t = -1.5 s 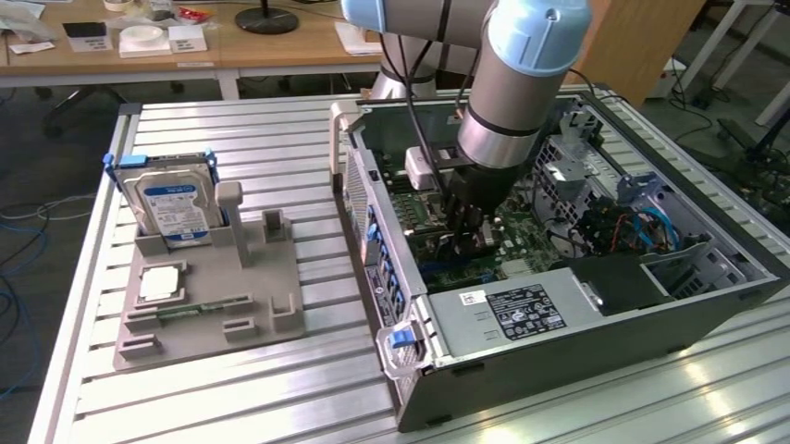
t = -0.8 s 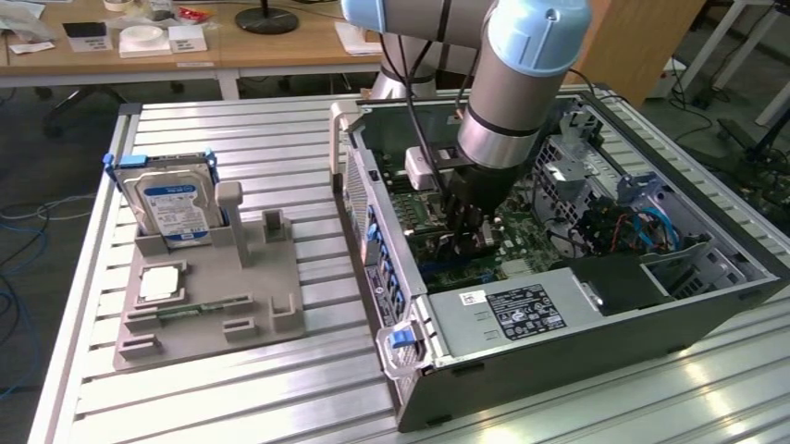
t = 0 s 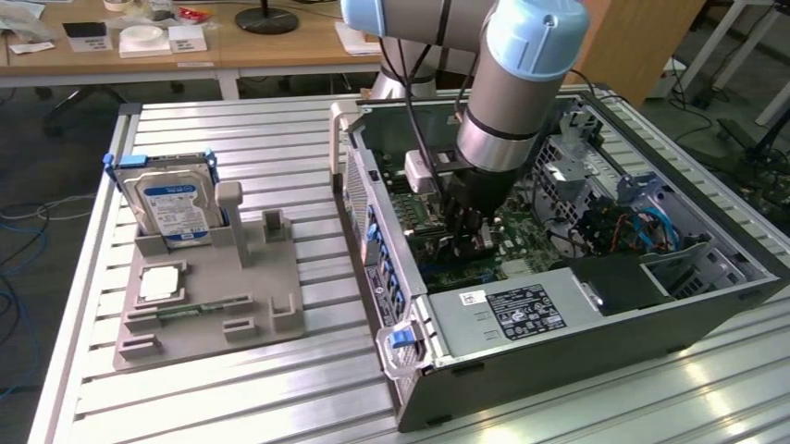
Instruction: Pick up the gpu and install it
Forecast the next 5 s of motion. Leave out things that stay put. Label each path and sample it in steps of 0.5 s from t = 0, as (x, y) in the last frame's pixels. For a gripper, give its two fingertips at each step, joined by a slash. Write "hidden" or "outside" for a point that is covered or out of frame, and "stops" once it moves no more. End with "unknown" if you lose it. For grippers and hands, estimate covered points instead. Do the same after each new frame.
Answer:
gripper: (448, 248)/(453, 259) (448, 249)/(452, 260) (447, 249)/(451, 260) (445, 251)/(450, 262) (445, 252)/(449, 262) (445, 252)/(449, 262) (444, 249)/(450, 264) (447, 242)/(453, 256) (450, 231)/(457, 245) (452, 224)/(459, 239) (453, 227)/(458, 237)

